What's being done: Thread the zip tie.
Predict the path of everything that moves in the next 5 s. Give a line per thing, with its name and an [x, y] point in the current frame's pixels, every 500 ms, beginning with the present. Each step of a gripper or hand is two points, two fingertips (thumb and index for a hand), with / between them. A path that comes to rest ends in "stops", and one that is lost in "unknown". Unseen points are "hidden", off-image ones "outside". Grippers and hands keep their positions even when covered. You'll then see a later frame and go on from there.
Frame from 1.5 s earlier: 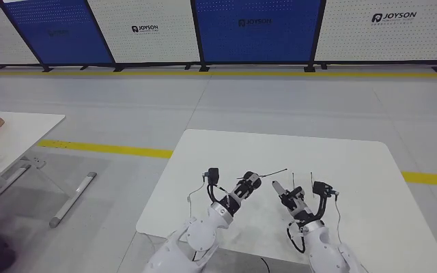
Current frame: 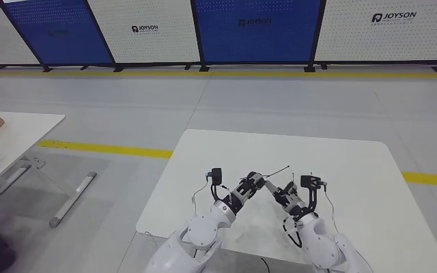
robot's left gripper: [261, 172]/[262, 172] [263, 173]/[263, 173] [264, 174]/[264, 174] [266, 175]/[266, 175] [267, 176]/[267, 176] [267, 176]/[267, 176] [266, 174]/[266, 174] [267, 173]/[267, 173] [269, 172]/[269, 172] [271, 174]/[271, 174] [265, 170]/[266, 170]
robot's right gripper: [265, 183]/[287, 186] [264, 182]/[278, 183] [265, 181]/[275, 181] [266, 180]/[274, 180] [267, 179]/[272, 180] [268, 180]/[270, 180] [268, 181]/[268, 181] stops

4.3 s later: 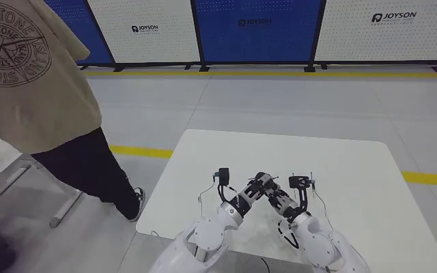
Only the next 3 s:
black zip tie: [263, 179] [262, 180] [249, 171] [245, 173] [241, 173] [244, 175] [236, 170]
robot's left gripper: [270, 173]/[270, 173] [271, 174]/[272, 174] [254, 165]/[254, 165] [248, 166]/[248, 166] [246, 168]/[246, 168] [250, 172]/[250, 172] [243, 164]/[243, 164]
robot's right gripper: [265, 186]/[265, 186] [265, 186]/[266, 186] [283, 176]/[296, 181] [311, 174]/[315, 182] [311, 174]/[315, 182] [311, 174]/[315, 182] [334, 168]/[329, 178]

